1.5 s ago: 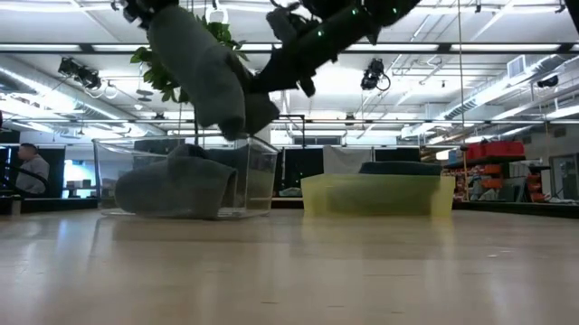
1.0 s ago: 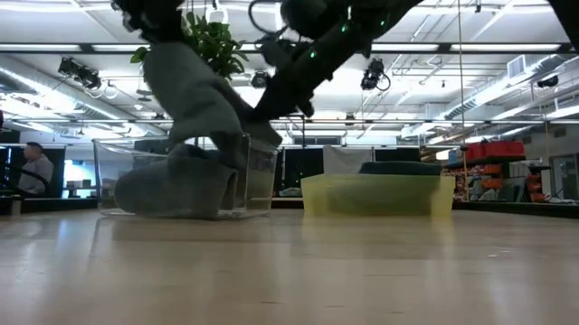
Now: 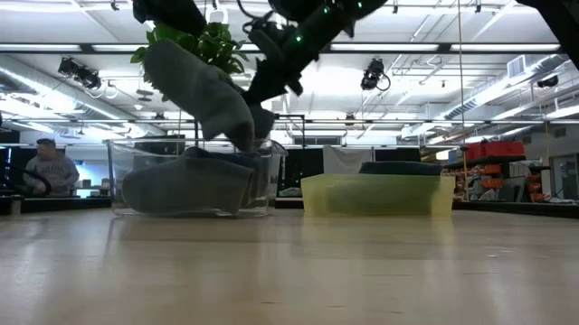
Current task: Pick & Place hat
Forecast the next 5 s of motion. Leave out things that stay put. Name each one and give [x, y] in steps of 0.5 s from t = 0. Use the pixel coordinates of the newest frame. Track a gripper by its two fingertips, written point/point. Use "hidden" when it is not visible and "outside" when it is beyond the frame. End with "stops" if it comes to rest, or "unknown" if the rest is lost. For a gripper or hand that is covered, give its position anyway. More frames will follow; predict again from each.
gray baseball cap: [206, 94] [200, 104] [193, 114] [184, 129] [183, 135] [174, 167] [176, 168] [176, 169] [181, 165] stops
clear plastic bin: [194, 178] [189, 177] [184, 176] [179, 175] [180, 175] [182, 175] [184, 175] stops
gray baseball cap: [190, 184] [183, 185] [175, 187] [168, 188] [165, 188] [171, 191] [174, 192] [175, 192] stops
robot's left gripper: [201, 33]/[205, 26] [199, 35]/[203, 29] [195, 44]/[201, 40] [199, 64]/[205, 58] [185, 101]/[192, 96] [161, 141]/[170, 137] [160, 154]/[168, 149] [159, 154]/[167, 149] [179, 98]/[184, 87] [143, 28]/[139, 16] [142, 51]/[138, 43]
robot's right gripper: [246, 104]/[247, 104] [258, 118]/[258, 118] [246, 114]/[246, 115] [245, 137]/[246, 137] [243, 164]/[243, 164] [243, 157]/[244, 158] [241, 155]/[243, 157] [252, 107]/[255, 114] [339, 54]/[336, 62] [390, 59]/[386, 65] [432, 60]/[427, 65]

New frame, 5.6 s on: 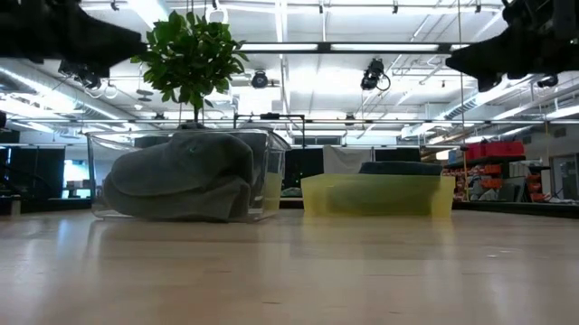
robot's left gripper: [146, 43]/[140, 35] [153, 63]/[147, 56] [154, 83]/[148, 76] stops
robot's right gripper: [451, 57]/[446, 63] [446, 80]/[441, 86] [446, 93]/[441, 100] stops

